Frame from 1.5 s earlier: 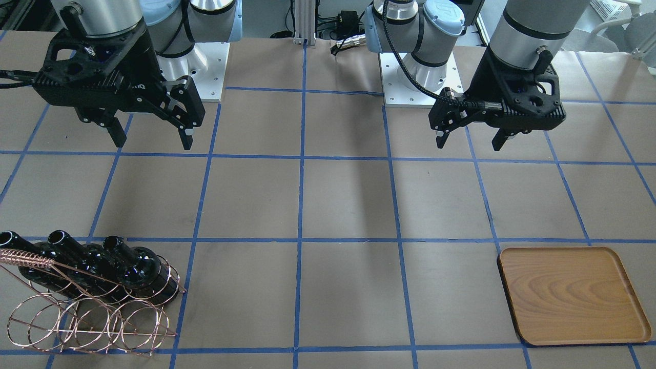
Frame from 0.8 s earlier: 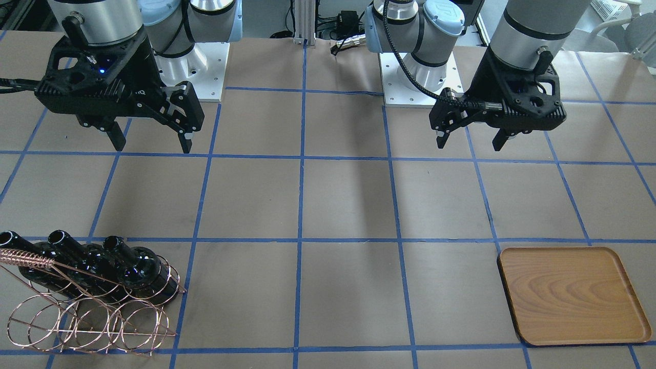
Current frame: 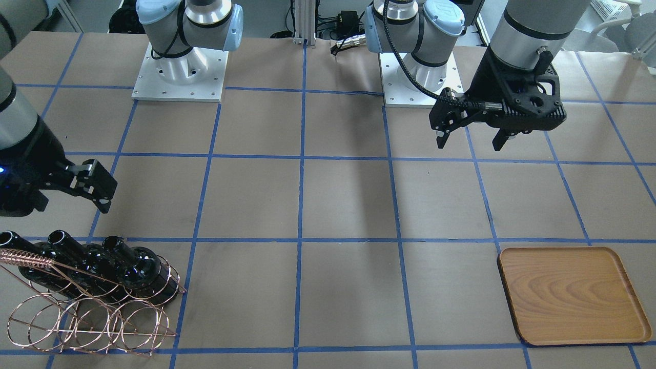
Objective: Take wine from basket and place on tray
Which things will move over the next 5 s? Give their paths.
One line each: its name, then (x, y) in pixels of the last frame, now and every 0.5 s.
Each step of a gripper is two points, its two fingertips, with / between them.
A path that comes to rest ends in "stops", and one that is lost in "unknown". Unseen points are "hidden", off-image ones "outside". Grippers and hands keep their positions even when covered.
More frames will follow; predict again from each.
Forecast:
dark wine bottle: (88, 265) (88, 265) (88, 265) (94, 260) (121, 235) (149, 209) (204, 197) (286, 199) (337, 196) (355, 199) (355, 199)
robot's left gripper: (493, 148)/(442, 146) (493, 148)/(442, 146) (493, 147)/(442, 146) (493, 148)/(442, 146) (494, 147)/(443, 146) (496, 147)/(444, 145) (498, 144)/(446, 143) (508, 142)/(459, 142) (521, 144)/(472, 146) stops
robot's right gripper: (106, 206)/(45, 203) (95, 236)/(43, 236) (86, 242)/(57, 242) (65, 238)/(44, 238) (33, 200)/(10, 198) (104, 163)/(83, 160) (192, 166)/(173, 162) (296, 171)/(279, 166) (351, 167)/(336, 162) (367, 167)/(353, 162) (369, 169)/(350, 162)

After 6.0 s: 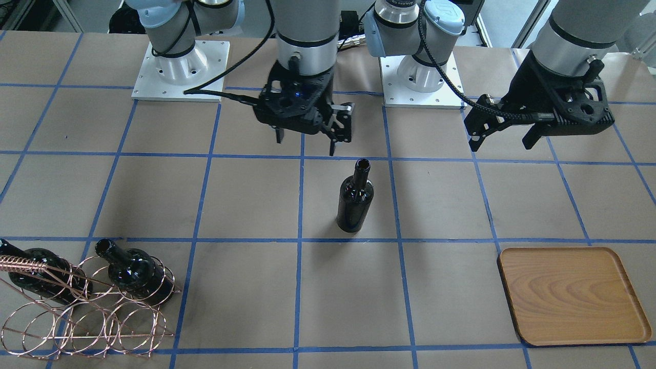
dark wine bottle: (355, 199) (355, 199) (355, 199) (355, 199) (355, 199) (355, 199) (355, 199) (359, 203) (439, 223) (518, 244) (568, 260)
robot's left gripper: (522, 146)/(474, 148) (492, 154)/(442, 155) (420, 154)/(371, 155) (384, 169)/(339, 168) (380, 174)/(342, 173) (380, 173)/(346, 172) (370, 175)/(354, 175) (372, 176)/(356, 176) (428, 188)/(410, 187) (551, 212)/(532, 210) (632, 232)/(614, 231)
robot's right gripper: (330, 154)/(282, 142) (239, 136)/(184, 130) (193, 97)/(135, 93) (190, 90)/(132, 86) (188, 93)/(130, 90) (188, 93)/(129, 89) (187, 94)/(128, 91) (187, 95)/(128, 92) (187, 95)/(128, 92) (188, 108)/(130, 104) (181, 125)/(122, 121)

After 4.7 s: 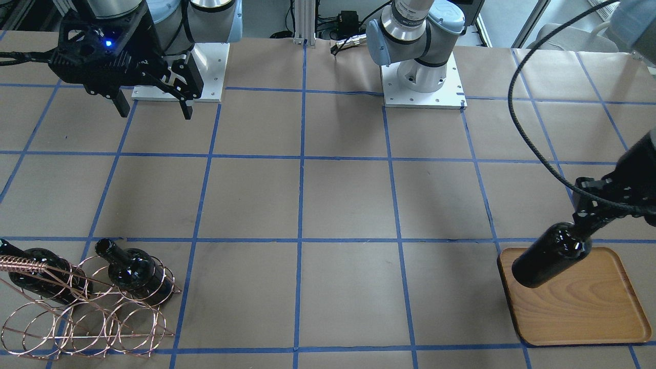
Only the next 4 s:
dark wine bottle: (555, 253) (580, 266) (604, 279) (603, 282) stops
robot's left gripper: (596, 222)/(577, 220) (651, 239)/(633, 238) (649, 256)/(632, 255) (649, 260)/(632, 259) outside/(625, 249) outside/(614, 201) (597, 159)/(541, 158) (515, 132)/(459, 129) (491, 121)/(438, 119)
robot's right gripper: (187, 117)/(129, 114) (177, 127)/(118, 123) stops

